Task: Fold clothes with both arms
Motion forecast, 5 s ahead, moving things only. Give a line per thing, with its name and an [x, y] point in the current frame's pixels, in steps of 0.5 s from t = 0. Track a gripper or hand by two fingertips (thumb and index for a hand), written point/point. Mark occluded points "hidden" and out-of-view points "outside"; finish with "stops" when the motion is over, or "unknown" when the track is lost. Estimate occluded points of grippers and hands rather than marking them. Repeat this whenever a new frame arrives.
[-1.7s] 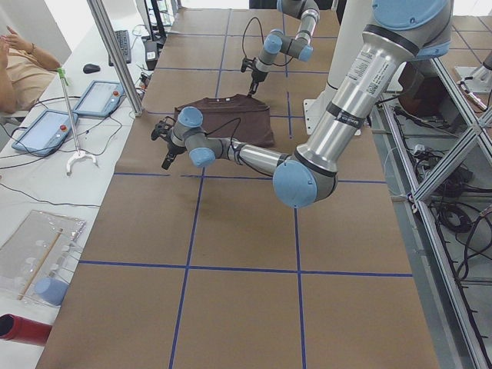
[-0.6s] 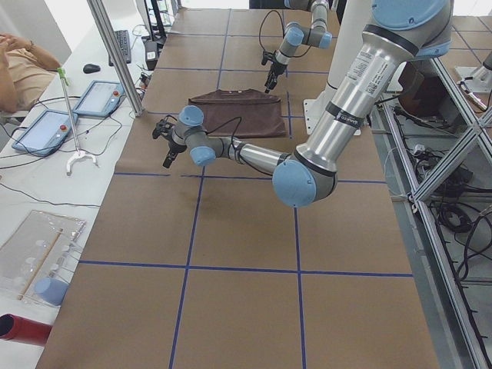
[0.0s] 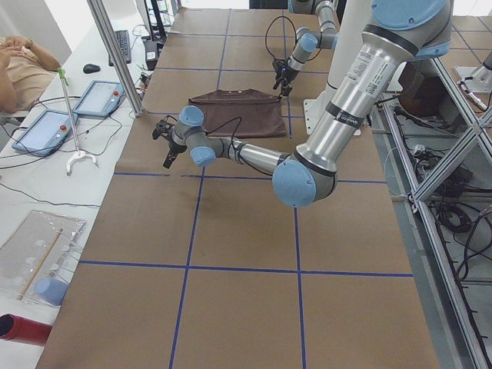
robot's left gripper: [167, 167]/[175, 152] [167, 167]/[176, 152] [168, 167]/[177, 152] [168, 167]/[177, 152] [169, 167]/[177, 152] [169, 167]/[178, 152] [169, 167]/[178, 152] [170, 167]/[178, 152] [171, 164]/[180, 149] [175, 163]/[183, 148] [177, 163]/[185, 148]
robot's right gripper: [278, 99]/[274, 89] [278, 99]/[274, 93] [281, 101]/[277, 95] [280, 98]/[279, 98] [278, 97]/[278, 97] [277, 94]/[277, 94] [280, 94]/[280, 93] [281, 94]/[280, 92] [278, 88]/[275, 79] [267, 94]/[264, 83] [267, 96]/[264, 84]

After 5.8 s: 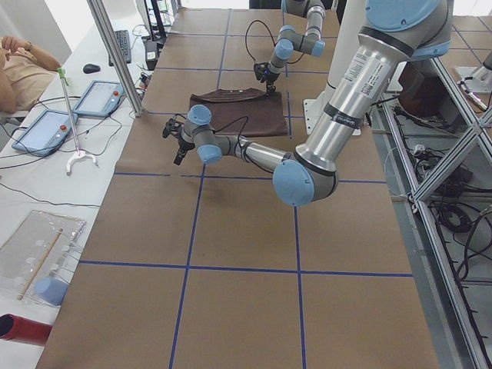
robot's left gripper: [177, 163]/[185, 148] [177, 163]/[185, 148] [192, 152]/[198, 136] [243, 138]/[244, 121] [278, 131]/[275, 121] [284, 132]/[281, 125] [285, 134]/[282, 126] stops
robot's right gripper: [266, 96]/[262, 83] [259, 88]/[255, 75] [261, 85]/[259, 74] [260, 80]/[261, 75] stops

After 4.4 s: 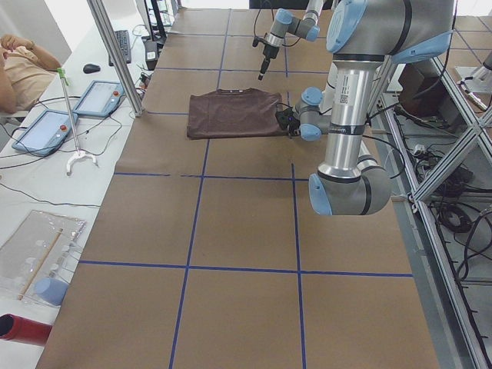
human hand on the left: [9, 47]/[16, 45] [9, 47]/[16, 45] [9, 47]/[16, 45] [9, 47]/[15, 45] [9, 47]/[15, 45] [9, 47]/[15, 45] [9, 47]/[15, 45] [9, 48]/[15, 46] [9, 49]/[15, 47] [7, 45]/[12, 42] [4, 40]/[9, 35]
robot's left gripper: [287, 134]/[284, 128] [287, 134]/[284, 128] [285, 132]/[285, 130] [284, 131]/[284, 130] [283, 130]/[283, 129] [283, 129]/[283, 128] [283, 128]/[283, 128] [283, 129]/[283, 128] [283, 128]/[283, 128] [283, 126]/[283, 126] [288, 107]/[288, 106]
robot's right gripper: [259, 80]/[261, 75] [259, 80]/[261, 75] [259, 80]/[261, 75] [261, 83]/[264, 79] [271, 92]/[275, 88] [276, 96]/[280, 91] [274, 98]/[278, 93] [273, 99]/[278, 93] [274, 98]/[276, 96] [272, 96]/[273, 96] [274, 82]/[275, 82]

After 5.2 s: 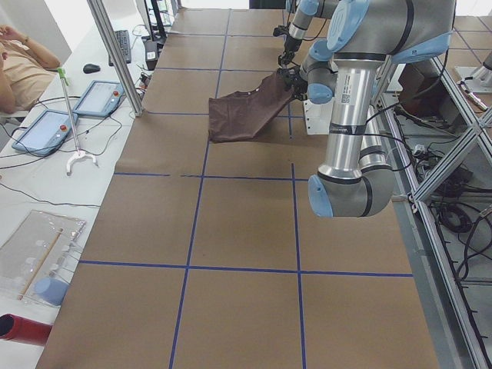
dark brown shirt: [249, 110] [247, 113] [245, 116] [243, 118] [240, 118] [237, 118] stops
robot's left gripper: [293, 97]/[293, 97] [288, 100]/[288, 99] [265, 102]/[265, 102] [243, 116]/[243, 116] [226, 129]/[226, 129] [218, 131]/[218, 131] [215, 135]/[215, 130] [214, 138]/[216, 123] stops
robot's right gripper: [279, 73]/[280, 73] [277, 77]/[278, 77] [257, 81]/[258, 80] [240, 91]/[240, 91] [234, 95]/[234, 95] [232, 95]/[232, 95] [231, 97]/[233, 95] [230, 101]/[237, 93] [233, 107]/[237, 96] [221, 100]/[224, 89] [209, 91]/[213, 79]

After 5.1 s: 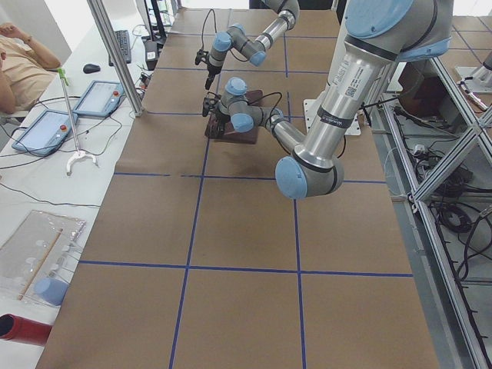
human hand on the left: [2, 34]/[8, 29] [2, 34]/[8, 29] [2, 34]/[8, 29] [2, 35]/[7, 31] [2, 36]/[7, 33] [3, 35]/[8, 31] [4, 34]/[9, 29] [7, 35]/[14, 31] [8, 37]/[14, 34] [8, 39]/[14, 36] [10, 47]/[16, 45]
human hand on the right: [7, 25]/[2, 28] [7, 25]/[2, 28] [7, 25]/[2, 28] [6, 26]/[1, 29] [5, 27]/[1, 30] [7, 26]/[2, 29] [9, 25]/[3, 28] [12, 26]/[6, 29] [12, 28]/[6, 31] [12, 31]/[6, 34] [15, 36]/[9, 40]
robot's left gripper: [216, 138]/[218, 123] [217, 138]/[219, 124] [216, 143]/[218, 129] [204, 147]/[206, 134] [194, 152]/[196, 139] [199, 138]/[203, 124] [211, 133]/[217, 119] [199, 164]/[212, 149] [203, 225]/[212, 203] [228, 273]/[235, 245] [242, 281]/[247, 252]
robot's right gripper: [208, 89]/[212, 78] [206, 86]/[210, 76] [206, 86]/[211, 75] [206, 86]/[210, 75] [206, 87]/[211, 76] [211, 81]/[214, 72] [220, 52]/[220, 43] [231, 21]/[229, 12] [250, 6]/outside [260, 8]/[261, 1] [261, 9]/[261, 2]

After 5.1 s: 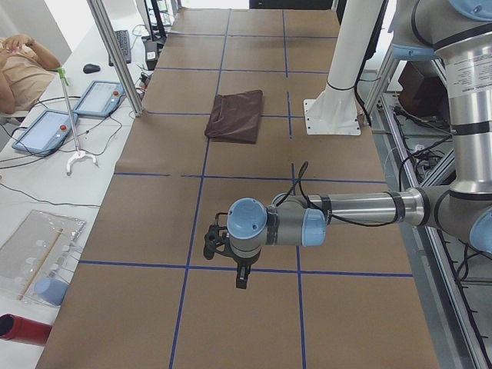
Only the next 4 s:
robot's left gripper: [243, 281]/[248, 252] [238, 272]/[243, 244] [236, 270]/[242, 242] [234, 267]/[241, 240] [234, 267]/[241, 239] [234, 267]/[241, 239] [235, 268]/[242, 240] stops

